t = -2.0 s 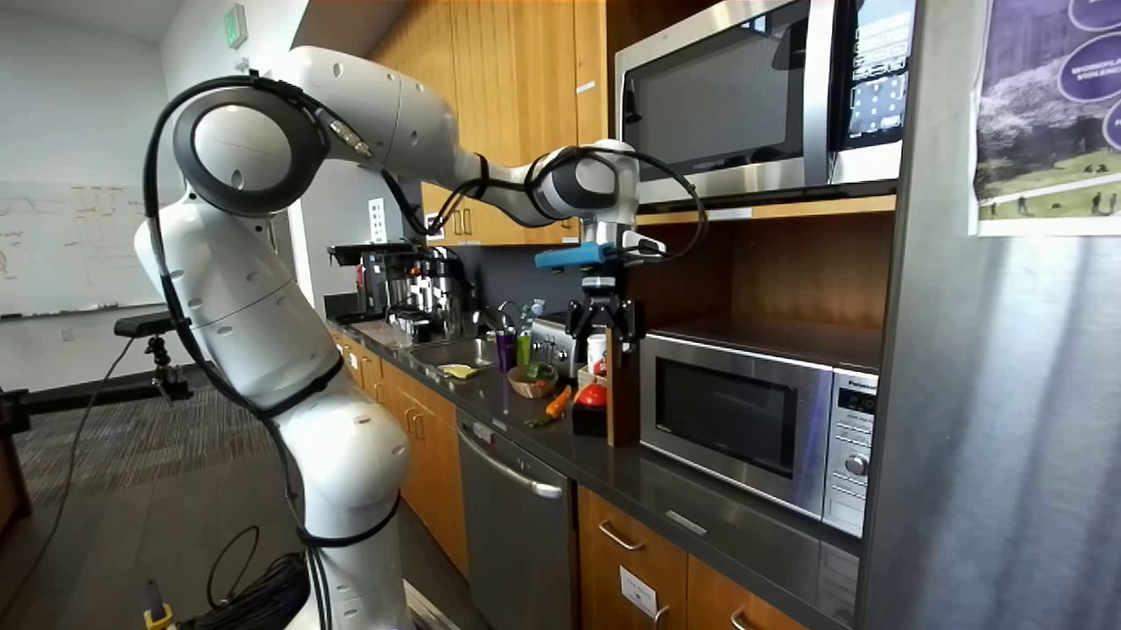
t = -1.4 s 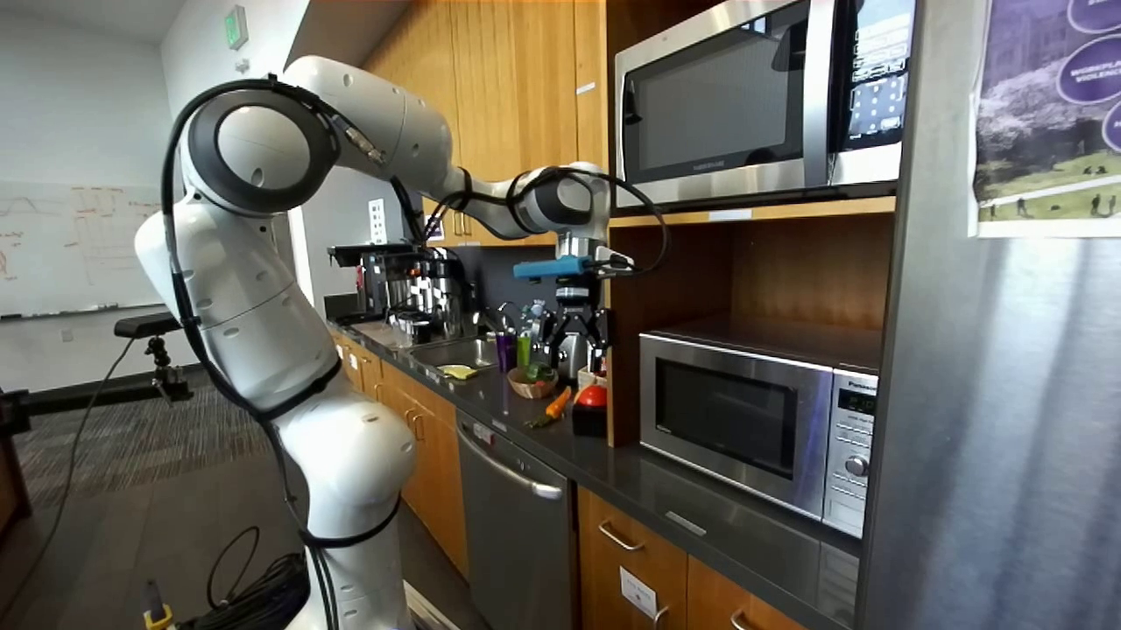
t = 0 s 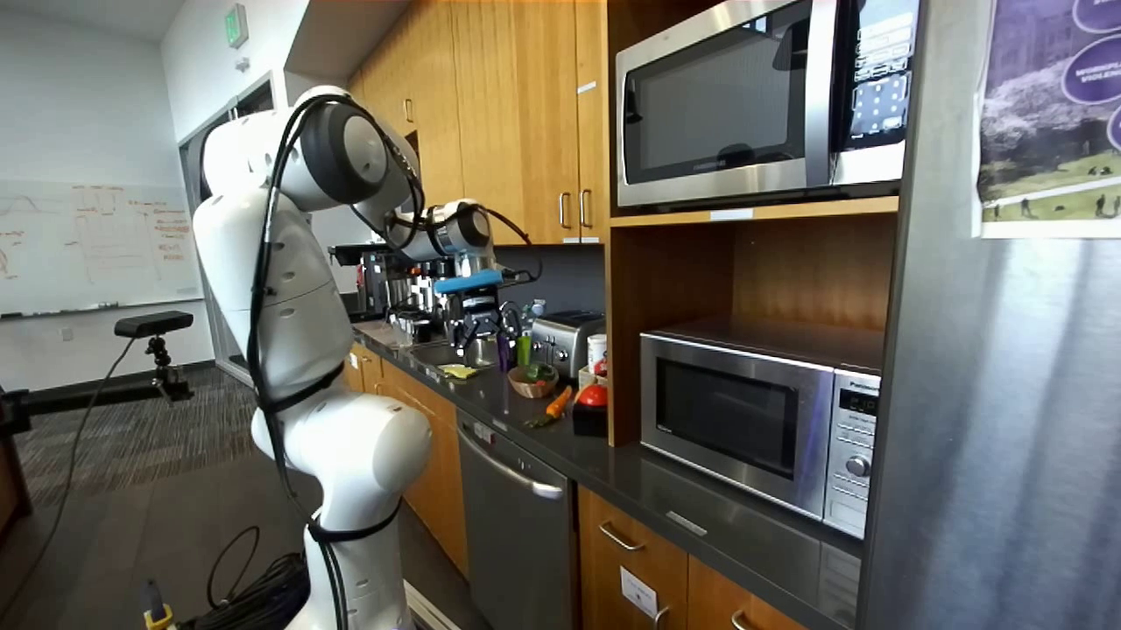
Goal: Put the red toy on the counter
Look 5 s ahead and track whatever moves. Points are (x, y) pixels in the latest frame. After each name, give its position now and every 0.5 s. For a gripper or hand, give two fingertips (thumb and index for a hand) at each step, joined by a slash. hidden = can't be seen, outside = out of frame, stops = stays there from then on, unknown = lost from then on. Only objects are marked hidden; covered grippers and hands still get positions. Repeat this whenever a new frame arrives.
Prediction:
human hand: outside outside (5, 261)/(25, 259) (26, 265)/(46, 265) (46, 280)/(68, 277) (62, 290)/(84, 286) (70, 303)/(92, 300) (79, 311)/(100, 307) (70, 298)/(91, 295) (62, 295)/(83, 292) (61, 299)/(83, 297)
gripper: (511, 363)/(471, 370) (516, 352)/(479, 357) (521, 352)/(489, 357) (529, 354)/(499, 359) (547, 351)/(518, 357) (552, 361)/(525, 366) (556, 367)/(529, 373) (557, 381)/(531, 385) (557, 382)/(530, 387) (552, 374)/(526, 380) (550, 374)/(525, 380)

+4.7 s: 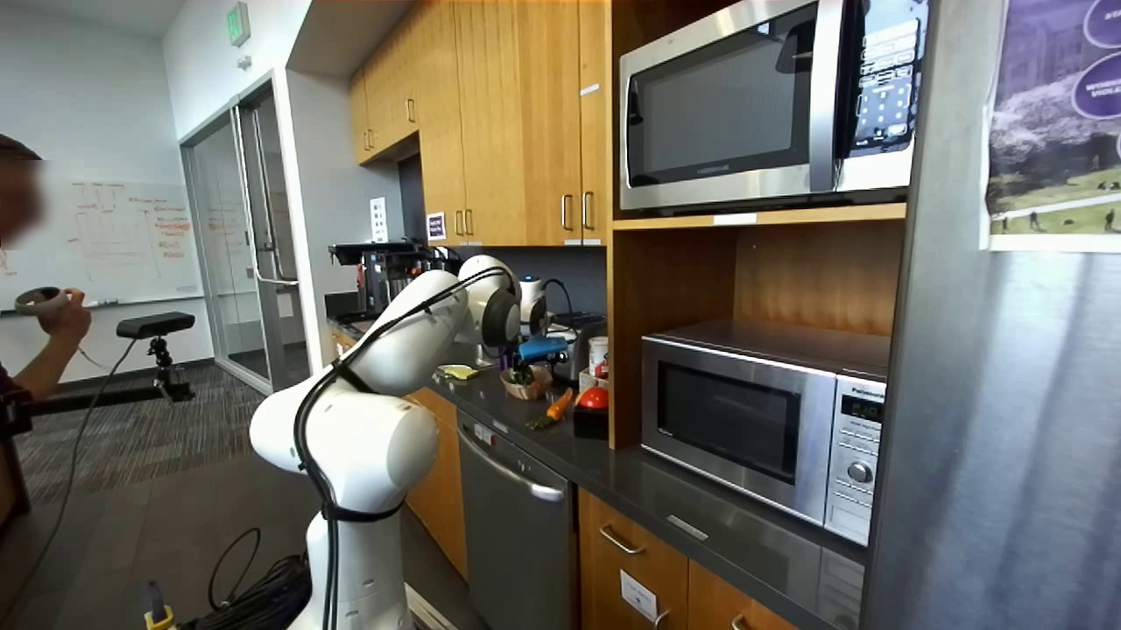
human hand: (60, 296)/(81, 292) (61, 301)/(84, 300) (56, 303)/(78, 301) (42, 291)/(61, 287) (43, 295)/(63, 292) (45, 300)/(65, 297) (47, 304)/(68, 302) (51, 306)/(72, 304) (39, 288)/(59, 286) (19, 275)/(39, 273) (6, 277)/(26, 275)

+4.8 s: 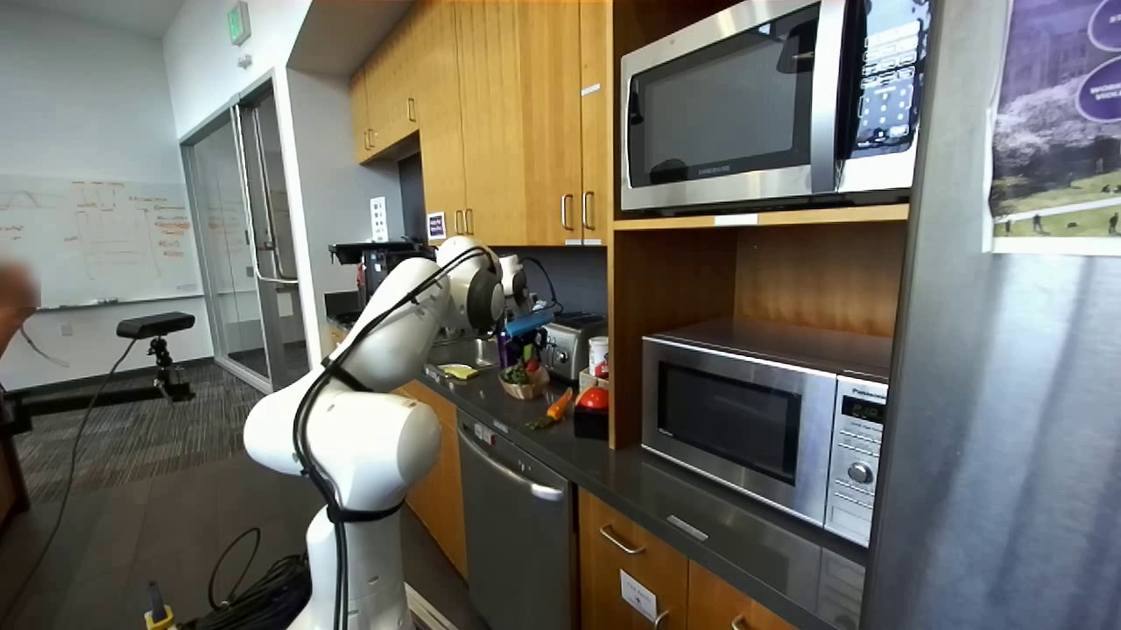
red toy fruit: (532, 367) (553, 361) (567, 371) (574, 385) (569, 382) (553, 373) (540, 376) (531, 382) (523, 386) (516, 391) (520, 397)
human hand: (7, 273)/(26, 271) (6, 283)/(25, 281) (14, 304)/(35, 303) (13, 307)/(33, 305) (0, 285)/(11, 282) outside outside outside outside outside (0, 319)/(5, 315)
gripper: (539, 362)/(526, 368) (561, 357)/(548, 363) (575, 367)/(561, 373) (584, 380)/(569, 386) (579, 377)/(564, 382) (562, 368)/(546, 372) (550, 375)/(534, 377) (542, 382)/(525, 384) (532, 385)/(516, 387) (527, 390)/(511, 392) (531, 396)/(515, 399)

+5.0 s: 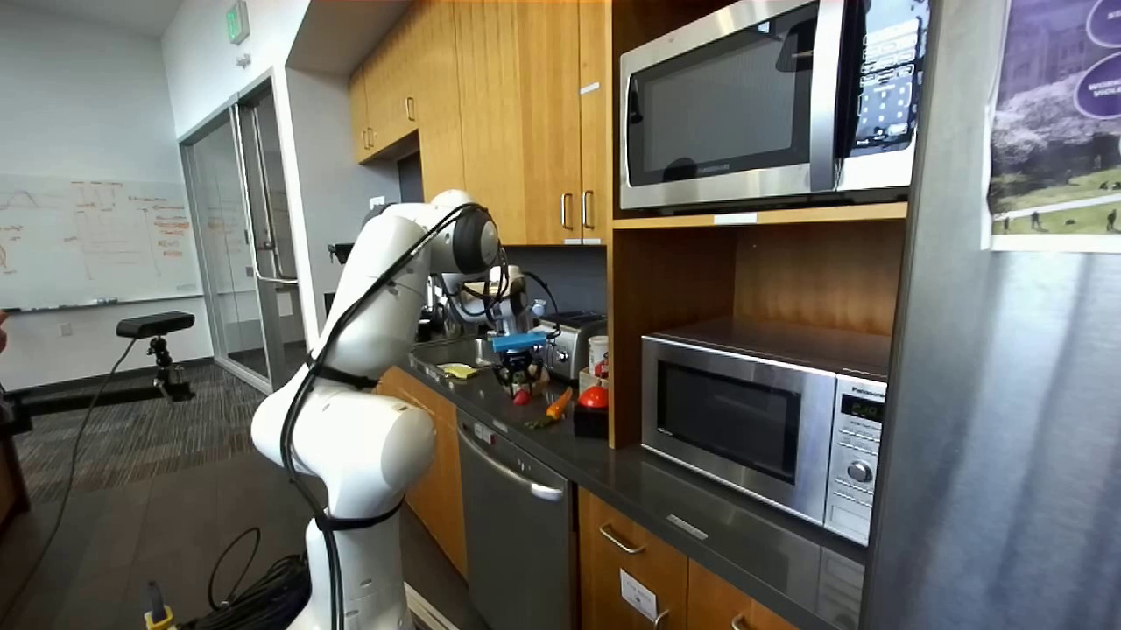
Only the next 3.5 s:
gripper: (531, 396)/(515, 399) (531, 402)/(515, 404) (531, 410)/(515, 413) (537, 401)/(512, 405) (546, 386)/(515, 391) (536, 377)/(503, 379) (491, 373)/(456, 367) (510, 380)/(478, 376)

